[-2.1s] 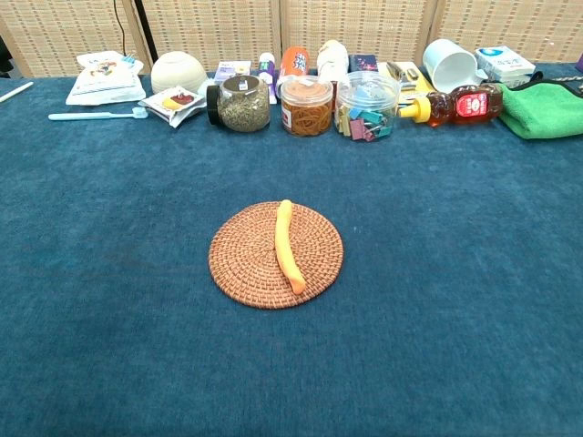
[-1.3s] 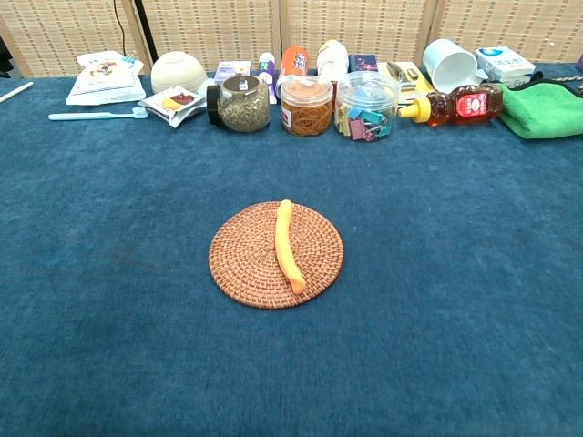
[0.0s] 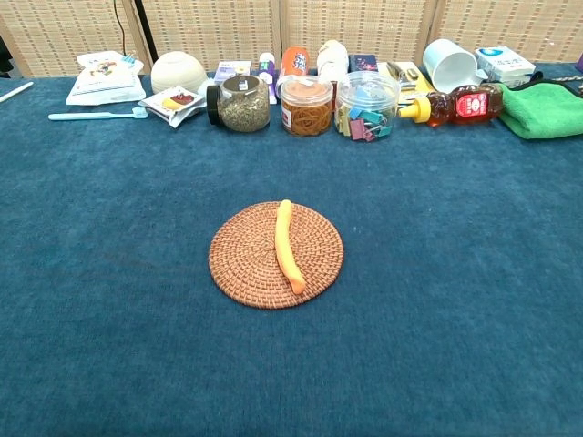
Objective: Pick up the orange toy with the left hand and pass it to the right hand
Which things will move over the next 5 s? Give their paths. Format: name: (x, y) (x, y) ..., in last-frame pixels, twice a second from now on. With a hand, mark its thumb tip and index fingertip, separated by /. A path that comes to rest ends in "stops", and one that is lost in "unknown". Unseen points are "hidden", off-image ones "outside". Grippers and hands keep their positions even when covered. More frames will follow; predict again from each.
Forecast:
orange stretchy stick toy: (285, 247) (285, 247) (285, 247) (285, 247) (285, 247) (285, 247) (286, 246) (289, 245) (296, 226) (275, 171) (230, 91)
left robot hand: outside (47, 164)/(80, 139) (145, 181)/(178, 165) (229, 199)/(266, 182) (263, 213)/(297, 199) (269, 223)/(299, 212) (272, 226)/(298, 217) (278, 226)/(299, 220) (283, 199)/(299, 200) (262, 141)/(277, 143) (216, 56)/(233, 59)

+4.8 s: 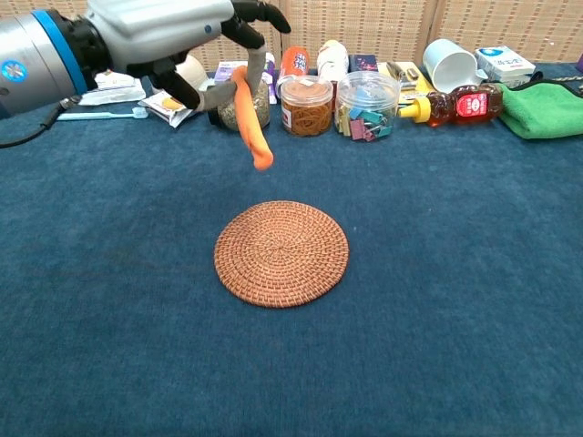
orange stretchy stick toy: (249, 119) (210, 56) (202, 27) (218, 38) (245, 56) (270, 72) (289, 88) (303, 106) (308, 113) (312, 124) (317, 135)
left robot hand: (234, 88)/(250, 91) (199, 25)/(217, 27) outside outside outside (269, 13)/(287, 22) (291, 35)/(308, 43) (308, 56)/(323, 65) (313, 63)/(329, 71) (319, 76)/(333, 83) (323, 86)/(339, 94)
right robot hand: outside outside (551, 190)/(497, 122) (441, 183)/(393, 145) (377, 165)/(347, 144) (330, 151)/(313, 141) (317, 148)/(303, 142) (313, 155)/(300, 148) (310, 162)/(297, 153) (308, 167)/(296, 158) (308, 171)/(293, 161)

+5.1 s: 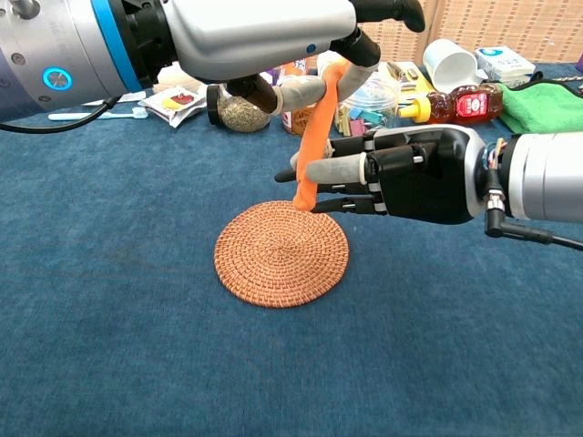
orange stretchy stick toy: (318, 137) (322, 138) (314, 138) (312, 136) (311, 136) (308, 134) (309, 130) (312, 124) (321, 127) (338, 145) (353, 147)
left robot hand: (324, 87)/(340, 96) (329, 90)/(344, 97) (318, 90)/(333, 96) (312, 87)/(327, 95) (303, 83)/(319, 90) (292, 83)/(308, 89) (289, 77)/(304, 85) (279, 57)/(293, 66) (266, 19)/(279, 29) (239, 0)/(255, 0) outside
right robot hand: (308, 171)/(292, 162) (307, 171)/(292, 163) (308, 175)/(295, 168) (308, 174)/(297, 169) (311, 177)/(299, 171) (313, 177)/(301, 172) (319, 178)/(306, 173) (329, 179)/(314, 175) (340, 182)/(325, 178) (353, 186)/(337, 182) (367, 187)/(350, 183)

